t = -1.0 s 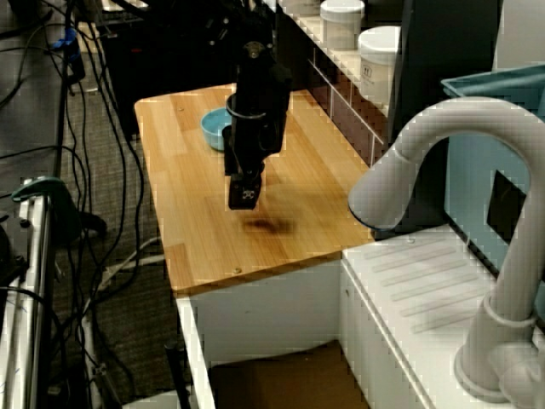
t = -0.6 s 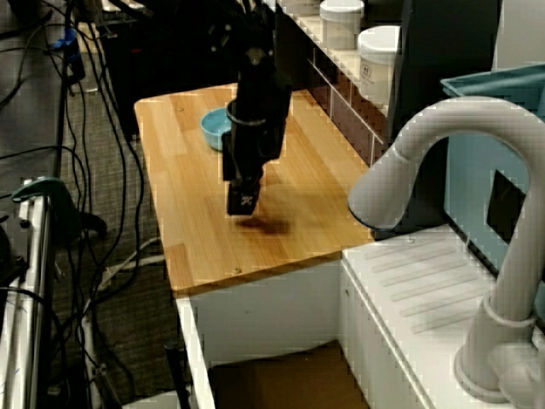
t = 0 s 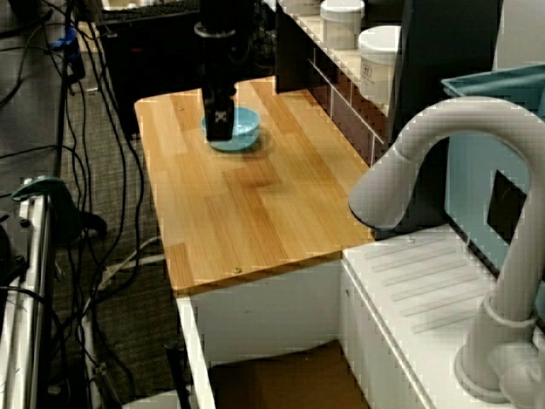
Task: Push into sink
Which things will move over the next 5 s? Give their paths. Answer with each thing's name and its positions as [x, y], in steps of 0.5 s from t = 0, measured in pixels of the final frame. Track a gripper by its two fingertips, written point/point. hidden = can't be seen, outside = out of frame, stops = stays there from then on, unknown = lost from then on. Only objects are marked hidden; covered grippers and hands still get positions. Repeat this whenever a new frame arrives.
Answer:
blue bowl: [230, 129] [230, 129] [230, 129] [230, 129] [229, 129] [237, 128] [254, 138] [269, 228] [284, 319] [333, 371] [333, 360]
black gripper: [219, 141]/[217, 135] [235, 130]/[233, 125] [242, 107]/[239, 102] [226, 121]/[224, 116] [229, 131]/[226, 126] [242, 133]/[239, 128] [260, 144]/[255, 139] [272, 236]/[270, 228] [285, 328]/[284, 318] [275, 377]/[276, 365] [273, 387]/[274, 375]

